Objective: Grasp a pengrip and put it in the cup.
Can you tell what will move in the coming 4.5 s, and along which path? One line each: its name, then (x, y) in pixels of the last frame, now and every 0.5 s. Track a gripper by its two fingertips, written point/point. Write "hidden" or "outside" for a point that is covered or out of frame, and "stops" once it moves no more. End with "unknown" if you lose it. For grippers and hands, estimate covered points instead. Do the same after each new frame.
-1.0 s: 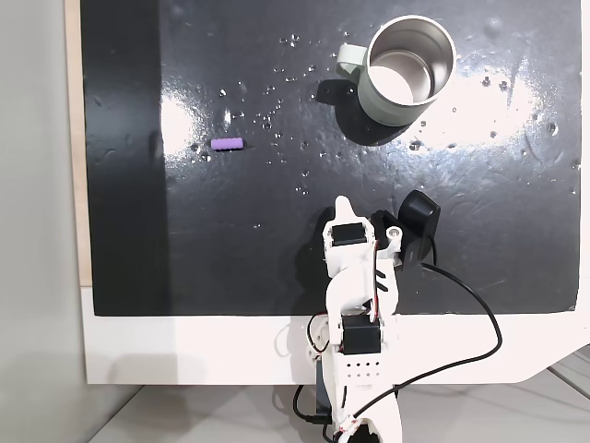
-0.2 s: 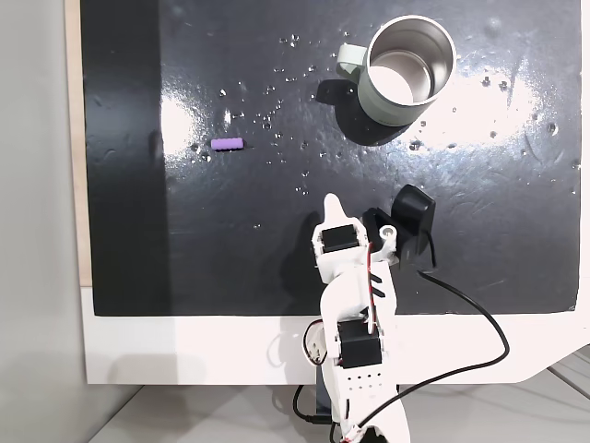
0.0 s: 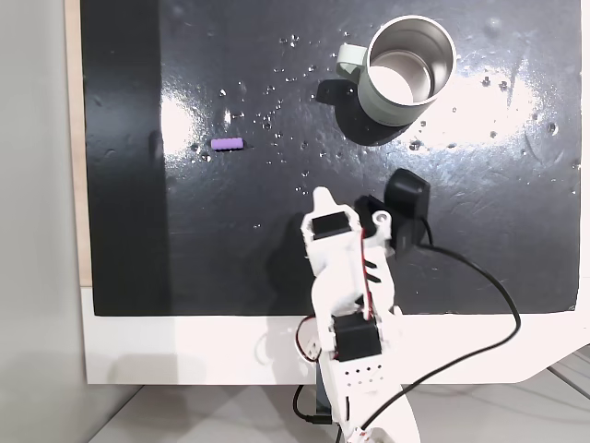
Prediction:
purple pen grip: (227, 144) (227, 144) (227, 144) hidden hidden hidden hidden hidden hidden (386, 73)
gripper: (321, 187)/(321, 187) (282, 160)/(282, 160) (261, 140)/(262, 129) (243, 140)/(245, 110) (232, 150)/(232, 121) (237, 156)/(237, 154) (234, 140)/(234, 139) (331, 108)/(331, 107) (400, 79)/(399, 69) (407, 64)/(398, 1)

